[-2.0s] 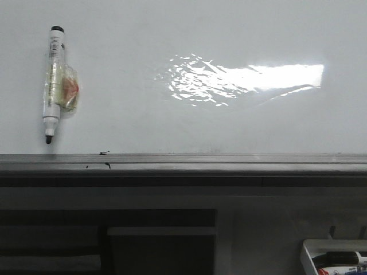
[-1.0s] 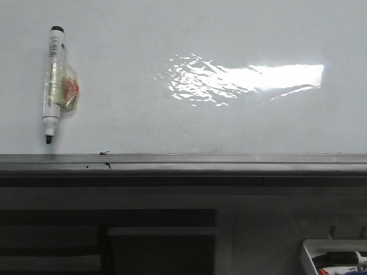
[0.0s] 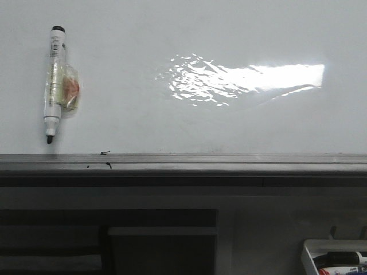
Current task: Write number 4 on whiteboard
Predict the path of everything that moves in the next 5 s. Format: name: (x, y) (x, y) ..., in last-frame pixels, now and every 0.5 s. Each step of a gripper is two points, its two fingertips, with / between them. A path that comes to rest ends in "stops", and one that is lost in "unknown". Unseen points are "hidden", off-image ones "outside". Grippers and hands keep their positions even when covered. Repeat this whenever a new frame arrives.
white marker with taped red magnet: (58, 85) (58, 85) (58, 85) (58, 85) (58, 85) (58, 85) (60, 85) (75, 83) (108, 76) (142, 70) (149, 68)
left gripper: outside outside outside outside outside (43, 69)/(25, 60) (76, 101)/(46, 91) (89, 112)/(68, 97) (108, 115)/(90, 94) (127, 117)/(112, 92) (131, 118)/(116, 92)
right gripper: outside outside outside outside outside outside outside outside outside (202, 43)/(248, 40) (155, 49)/(193, 47)

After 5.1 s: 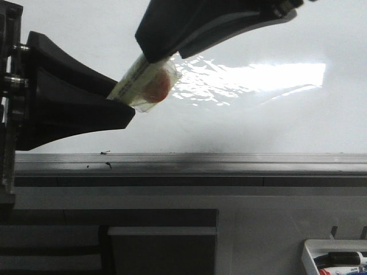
white marker with taped red magnet: (149, 68) (148, 69) (161, 0) (173, 15) (190, 48) (198, 15) (192, 45) (181, 90) (160, 81) (136, 83) (97, 88)
left gripper: (131, 118)/(116, 92) (131, 121)/(111, 74) (79, 35)/(44, 10) (75, 38)/(39, 10) (72, 44)/(37, 12) (72, 44)/(37, 12) (79, 51)/(44, 18) (105, 75)/(71, 40) (150, 117)/(126, 88) (131, 117)/(113, 97) (99, 116)/(80, 100)
right gripper: (143, 50)/(179, 48) (145, 55)/(171, 54) outside (175, 0)/(193, 1) (193, 25)/(213, 29) (208, 0)/(226, 1) outside (183, 65)/(205, 67) (161, 50)/(186, 53) outside outside

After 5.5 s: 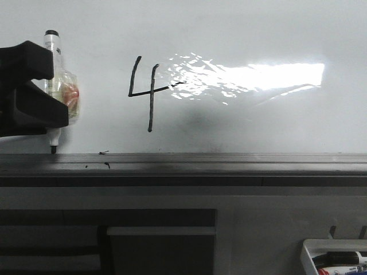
left gripper: (68, 116)/(48, 103) (70, 111)/(44, 107) (73, 104)/(39, 112) outside outside outside outside outside outside outside outside

